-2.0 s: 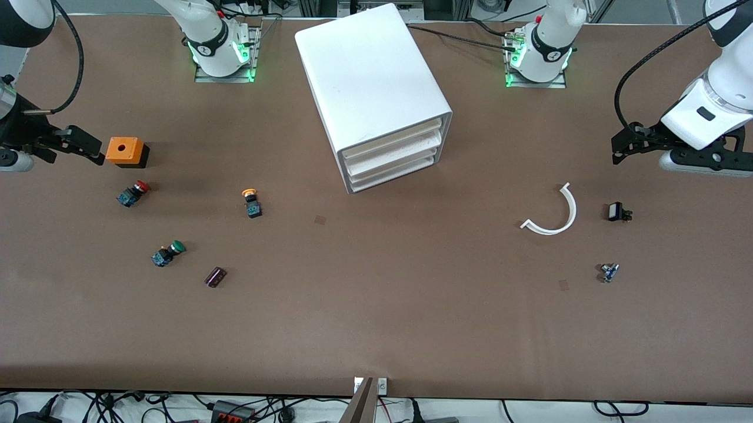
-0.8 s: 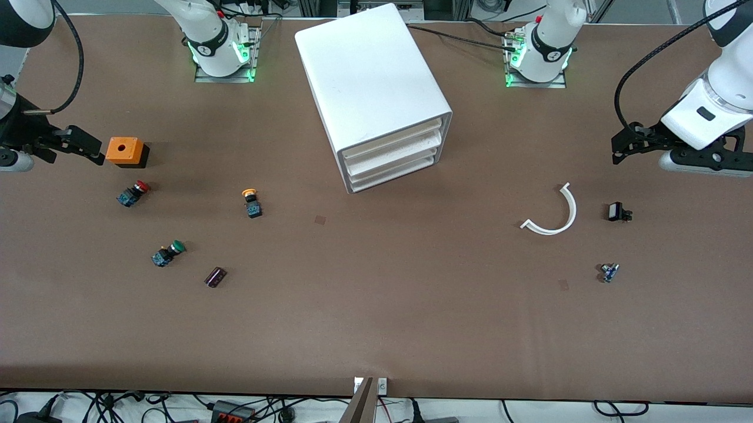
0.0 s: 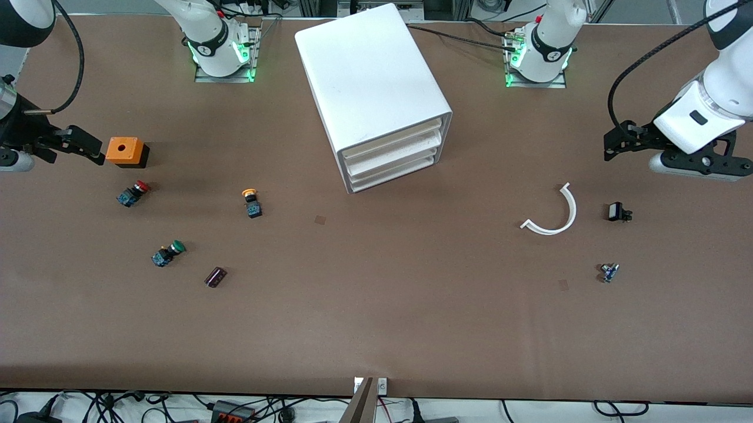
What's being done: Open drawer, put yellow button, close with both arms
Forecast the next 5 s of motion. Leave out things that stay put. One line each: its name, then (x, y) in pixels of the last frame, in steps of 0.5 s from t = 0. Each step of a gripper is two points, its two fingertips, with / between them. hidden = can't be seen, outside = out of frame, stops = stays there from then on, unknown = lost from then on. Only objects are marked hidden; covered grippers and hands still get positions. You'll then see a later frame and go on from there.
white drawer: (381, 101) (381, 101) (381, 101) (381, 101) (381, 101) (381, 101) (381, 101) (384, 107) (402, 148) (405, 156) (406, 159)
robot's left gripper: (604, 157)/(651, 163) (549, 123)/(583, 134) (493, 135)/(511, 150) (445, 145)/(448, 163) (425, 136)/(428, 149) (416, 131)/(418, 139) (415, 128)/(416, 132) (421, 139)/(422, 142) (445, 177)/(446, 181) (454, 189)/(456, 197) (481, 182)/(485, 200)
robot's right gripper: (56, 159)/(101, 161) (56, 159)/(101, 161) (56, 159)/(101, 161) (56, 159)/(101, 161) (57, 159)/(102, 161) (98, 179)/(141, 178) (166, 204)/(204, 198) (217, 223)/(250, 214) (232, 221)/(263, 212) (236, 210)/(265, 201) (237, 208)/(265, 200)

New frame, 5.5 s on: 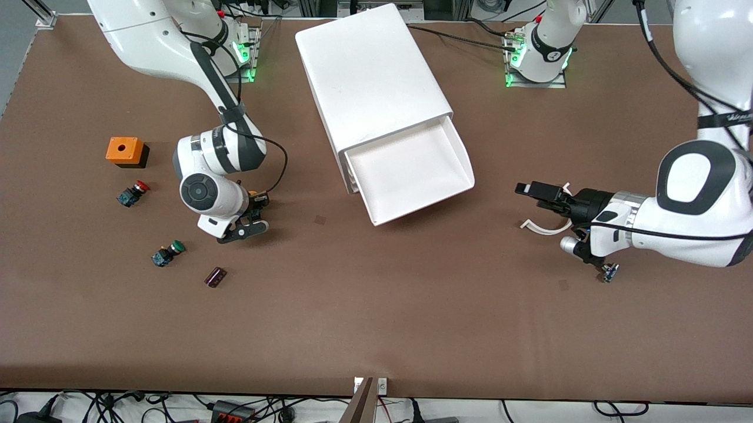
yellow push button: (252, 203) (237, 210) (245, 211) (277, 196) (325, 187) (366, 179) (393, 175) (407, 174) stops
robot's left gripper: (516, 188)/(535, 201) (544, 203)/(577, 214) (559, 222)/(596, 232) (575, 241)/(613, 247) (575, 243)/(613, 247) (574, 243)/(612, 247) (574, 243)/(612, 247) (574, 243)/(612, 247) (574, 243)/(612, 247) (574, 243)/(612, 247) (568, 244)/(606, 244)
robot's right gripper: (245, 210)/(258, 206) (230, 215)/(245, 213) (239, 213)/(255, 215) (270, 197)/(285, 203) (316, 185)/(328, 197) (358, 176)/(366, 190) (387, 172)/(394, 186) (401, 170)/(407, 184) (407, 164)/(413, 178) (404, 158)/(412, 185) (397, 160)/(406, 193)

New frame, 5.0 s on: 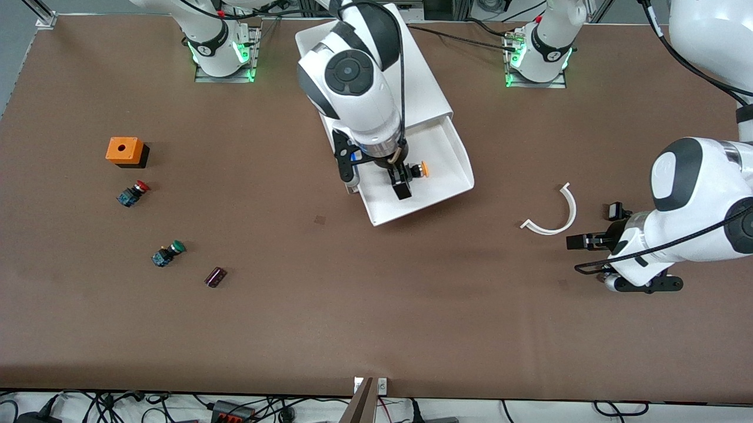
yellow push button: (411, 173) (411, 173) (411, 173) (411, 173) (411, 173) (401, 154) (393, 138) hidden hidden hidden hidden
white drawer: (407, 161) (407, 161) (407, 161) (407, 161) (406, 161) (396, 141) (387, 122) (385, 115) (384, 109) (382, 103) (382, 102)
robot's left gripper: (568, 244)/(606, 244) (519, 242)/(555, 232) (462, 248)/(497, 238) (436, 236)/(469, 225) (416, 221)/(448, 208) (401, 196)/(434, 185) (394, 177)/(427, 167) (387, 165)/(420, 156) (386, 159)/(418, 150) stops
robot's right gripper: (397, 160)/(406, 193) (356, 177)/(367, 213) (263, 192)/(288, 222) (186, 212)/(214, 238) (133, 217)/(164, 239) (57, 202)/(98, 215) (10, 178)/(58, 183) (28, 168)/(74, 171) (47, 166)/(91, 168) stops

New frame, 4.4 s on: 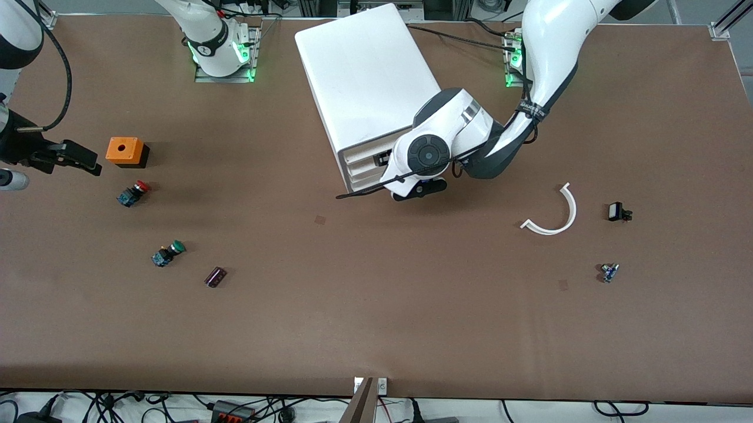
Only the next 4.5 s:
robot's left gripper: (385, 156)/(417, 148) (384, 155)/(416, 147) (408, 177)/(441, 169) (491, 217)/(529, 213) (561, 209)/(606, 211) (611, 174)/(660, 179) (607, 155)/(655, 161) stops

